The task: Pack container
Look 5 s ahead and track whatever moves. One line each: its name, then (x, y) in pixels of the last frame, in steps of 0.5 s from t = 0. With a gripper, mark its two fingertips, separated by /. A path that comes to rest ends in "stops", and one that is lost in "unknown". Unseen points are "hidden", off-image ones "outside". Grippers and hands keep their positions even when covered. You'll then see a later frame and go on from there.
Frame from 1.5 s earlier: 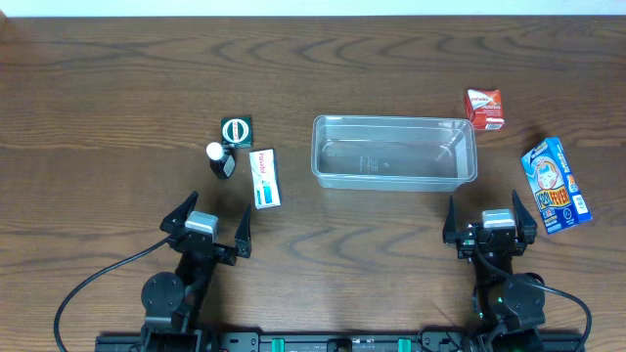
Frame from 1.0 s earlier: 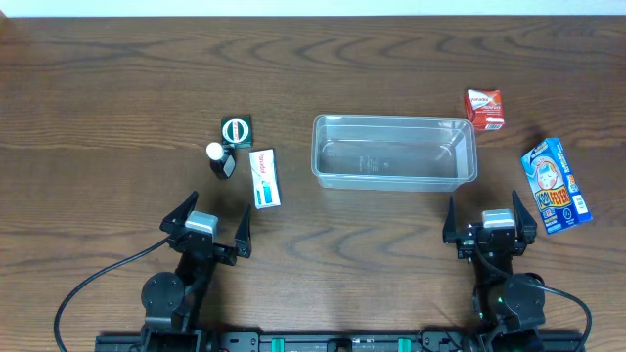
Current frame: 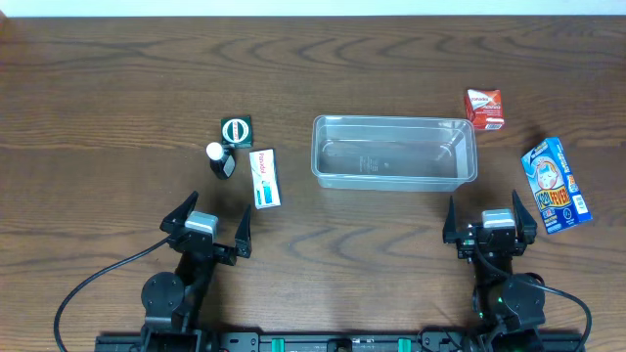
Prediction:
robot's right gripper: (453, 198)/(510, 194) (453, 198)/(510, 194) (453, 198)/(510, 194) (453, 198)/(510, 194) (451, 199)/(508, 193) (441, 195)/(501, 181) (518, 175)/(595, 181) (534, 149)/(622, 147) (566, 151)/outside (583, 138)/outside (571, 150)/outside

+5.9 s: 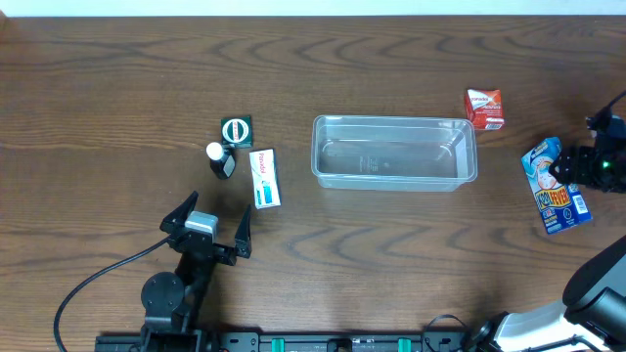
blue Kool Fever box: (557, 185) (557, 185) (556, 186) (556, 186) (555, 186) (554, 186) (563, 176) (550, 102) (439, 90) (434, 136) (427, 154)
robot's right gripper: (553, 169)/(587, 175) (547, 176)/(573, 178) (556, 183)/(574, 184) (555, 184)/(575, 186) (559, 184)/(571, 184) (557, 188)/(563, 188) (567, 183)/(568, 183) (570, 105)/(570, 105) (447, 99)/(447, 99) (439, 137)/(439, 136) (435, 153)/(435, 153)

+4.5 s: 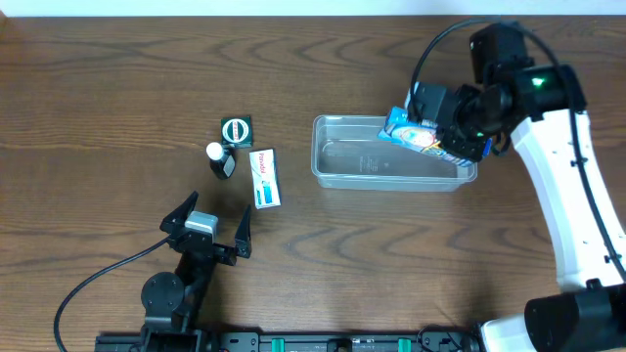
blue Kool Fever box: (434, 136) (427, 154) (430, 163) (429, 169) (428, 171) (425, 171) (421, 171) (417, 170) stops
robot's right gripper: (439, 137)/(439, 136) (435, 153)/(435, 153) (433, 165)/(433, 165) (429, 170)/(429, 170) (430, 176)/(430, 173) (429, 183)/(431, 162) (430, 167)/(433, 146) (435, 141)/(447, 120) (430, 128)/(449, 111) (507, 108)/(551, 101) (510, 109)/(562, 109)

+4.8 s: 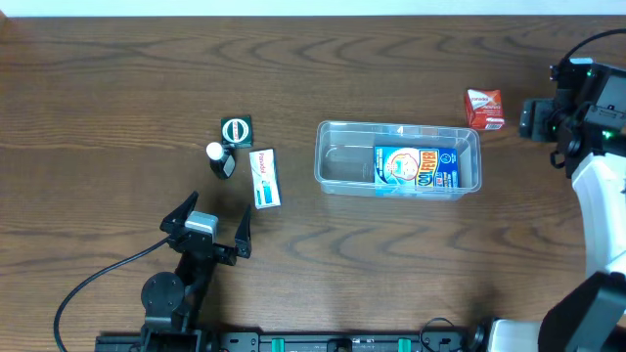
red Panadol box: (484, 110) (484, 110) (484, 110) (484, 110) (484, 110) (484, 110) (484, 110) (487, 112) (499, 109) (488, 106) (432, 125)
robot's right gripper: (523, 109)/(577, 110) (497, 98)/(543, 98) (471, 92)/(516, 89) (470, 103)/(512, 102) (469, 106)/(511, 105) (472, 109)/(509, 110) (472, 113)/(504, 113) (476, 117)/(506, 117) (489, 115)/(517, 116) (508, 98)/(540, 101) (433, 120)/(460, 122)

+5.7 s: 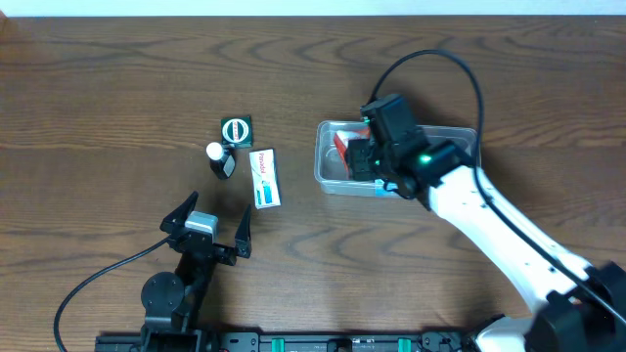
red Panadol box: (354, 151) (357, 163) (360, 165) (360, 172) (360, 172) (360, 172) (360, 174) (362, 175) hidden hidden (364, 175)
robot's right gripper: (348, 156)/(373, 155) (350, 166)/(374, 167) (351, 167)/(374, 168) (348, 171)/(374, 173) (345, 172)/(376, 173) (346, 173)/(371, 173) (352, 177)/(372, 175) (355, 178)/(376, 176) (357, 177)/(379, 175) (355, 173)/(381, 171) (365, 167)/(366, 167)

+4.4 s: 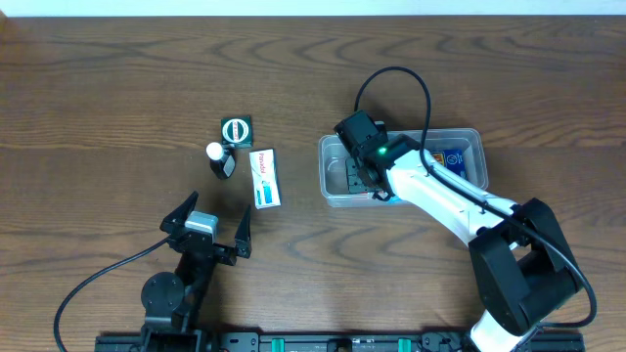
robot's right gripper: (356, 176)/(382, 174) (360, 166)/(372, 165) (363, 169)/(363, 169) (369, 170)/(369, 170) (365, 172)/(365, 172) (363, 175)/(363, 175) (363, 162)/(363, 162) (472, 130)/(472, 130) (524, 137)/(577, 159) stops

